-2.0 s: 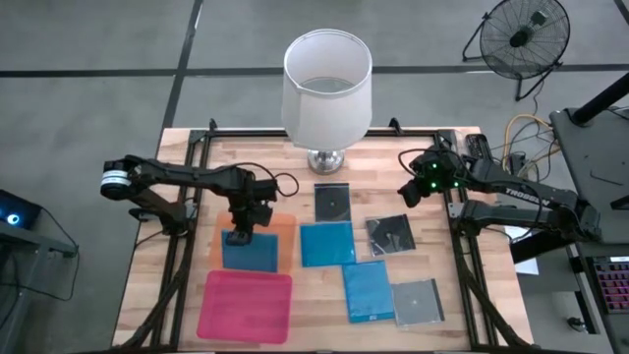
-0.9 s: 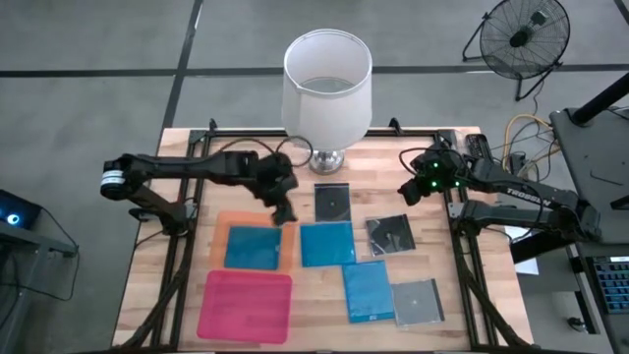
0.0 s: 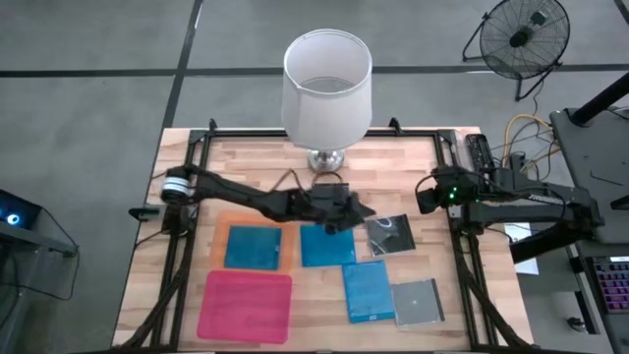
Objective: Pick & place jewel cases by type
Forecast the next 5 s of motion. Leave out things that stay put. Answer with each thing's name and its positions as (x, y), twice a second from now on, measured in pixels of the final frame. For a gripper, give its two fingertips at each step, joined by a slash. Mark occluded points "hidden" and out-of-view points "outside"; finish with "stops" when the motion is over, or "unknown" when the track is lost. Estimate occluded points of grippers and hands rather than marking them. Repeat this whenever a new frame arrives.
robot's left gripper: (366, 221)/(376, 213) (366, 226)/(380, 223) (365, 224)/(370, 222) (364, 228)/(364, 228) (368, 234)/(368, 234) (364, 234)/(364, 234) (360, 224)/(360, 224) (373, 236)/(373, 236) (366, 239)/(366, 239) stops
robot's right gripper: (418, 200)/(418, 200) (419, 199)/(419, 198) (419, 197)/(420, 197) (419, 196)/(420, 196) (416, 205)/(416, 205) (415, 209)/(415, 209) (414, 210)/(414, 210) (415, 211)/(415, 211) (414, 212)/(414, 212) (414, 212)/(414, 212) (416, 217)/(416, 217)

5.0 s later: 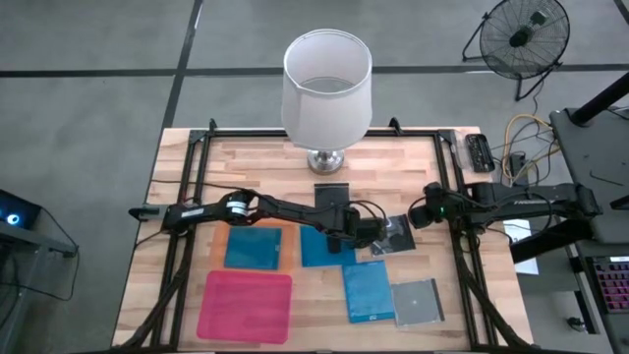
robot's right gripper: (416, 217)/(416, 217) (413, 226)/(413, 226) (408, 222)/(414, 220) (404, 222)/(414, 221) (405, 225)/(415, 224) (400, 227)/(409, 226) (395, 225)/(403, 224) (392, 222)/(401, 221) (394, 226)/(402, 224) (392, 224)/(400, 223) (390, 222)/(398, 221)

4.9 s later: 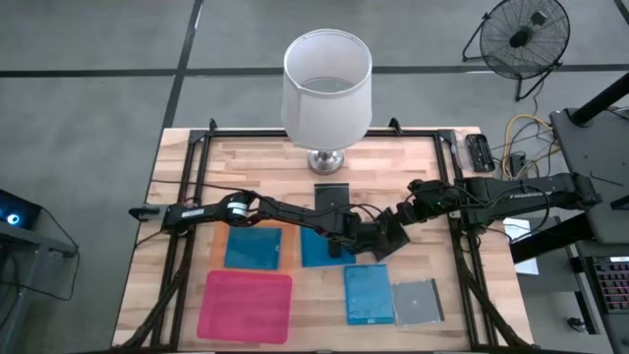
black CD jewel case: (383, 234) (383, 234) (383, 232) (383, 231) (385, 231) (385, 231) (384, 232) (385, 231) (386, 230) (381, 224) (372, 217)
robot's left gripper: (367, 242)/(367, 242) (367, 242)/(367, 242) (367, 242)/(367, 242) (366, 241)/(366, 241) (367, 241)/(367, 241) (367, 242)/(367, 242) (367, 243)/(367, 243) (372, 242)/(374, 242) (364, 236)/(372, 239) (362, 217)/(369, 223) (339, 197)/(345, 204)
robot's right gripper: (389, 222)/(397, 221) (389, 221)/(396, 220) (388, 216)/(396, 217) (387, 213)/(395, 216) (385, 225)/(394, 225) (395, 226)/(399, 225) (396, 226)/(397, 226) (397, 226)/(398, 226) (398, 225)/(398, 224) (394, 215)/(395, 215) (392, 200)/(393, 200)

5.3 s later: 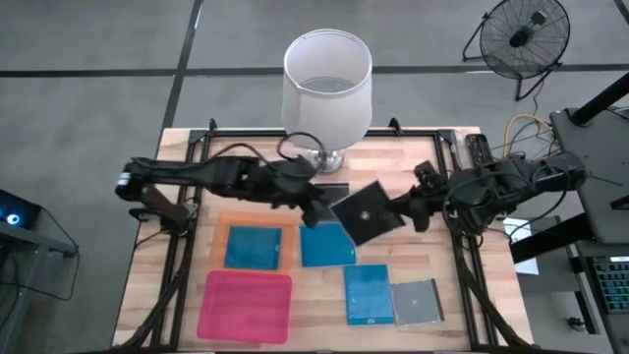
black CD jewel case: (367, 213) (326, 245) (274, 275) (256, 290) (257, 298) (261, 302) (265, 308) stops
robot's left gripper: (323, 191)/(329, 198) (291, 184)/(295, 191) (265, 185)/(268, 192) (249, 179)/(251, 186) stops
robot's right gripper: (383, 207)/(384, 206) (345, 233)/(346, 232) (285, 261)/(286, 259) (261, 276)/(262, 275) (261, 285)/(262, 283) (262, 291)/(262, 290) (265, 296)/(265, 295) (267, 301)/(267, 299) (266, 304)/(267, 295) (265, 302)/(265, 287) (266, 295)/(267, 277)

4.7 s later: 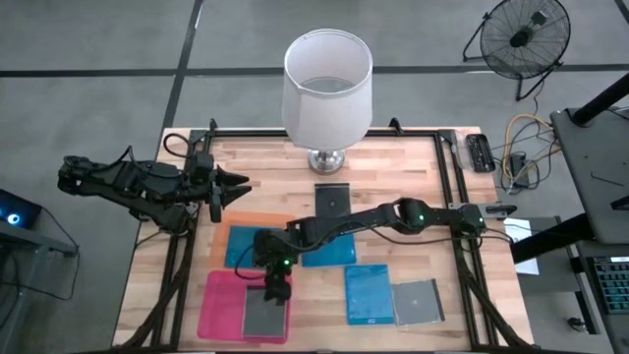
robot's left gripper: (250, 179)/(252, 186) (253, 181)/(255, 187) (289, 201)/(292, 208) (324, 230)/(327, 238) (360, 250)/(364, 259) (384, 270)/(388, 278) (386, 264)/(392, 272) (392, 256)/(398, 263) (393, 261)/(398, 268) stops
robot's right gripper: (265, 300)/(266, 282) (265, 285)/(267, 264) (297, 282)/(301, 258) (343, 282)/(352, 257) (396, 266)/(402, 242) (420, 270)/(422, 249) (430, 307)/(426, 289) (435, 340)/(427, 326) (429, 350)/(425, 342) (427, 345)/(426, 344) (423, 332)/(423, 332)

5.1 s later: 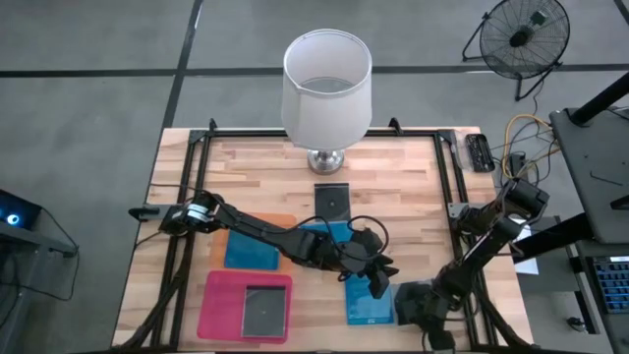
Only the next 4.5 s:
gray CD jewel case: (417, 302) (409, 292) (397, 275) (390, 257) (387, 234) (388, 226) stops
robot's left gripper: (393, 261)/(398, 268) (393, 261)/(398, 268) (393, 259)/(398, 267) (390, 249)/(395, 257) (382, 244)/(387, 252) (380, 245)/(386, 252) (360, 240)/(368, 241) (364, 230)/(370, 228) stops
robot's right gripper: (423, 330)/(423, 330) (415, 319)/(415, 319) (407, 294)/(407, 294) (399, 274)/(399, 274) (395, 251)/(395, 251) (396, 245)/(396, 245) (404, 230)/(404, 230) (409, 226)/(409, 226) (416, 231)/(416, 231) (410, 232)/(410, 232)

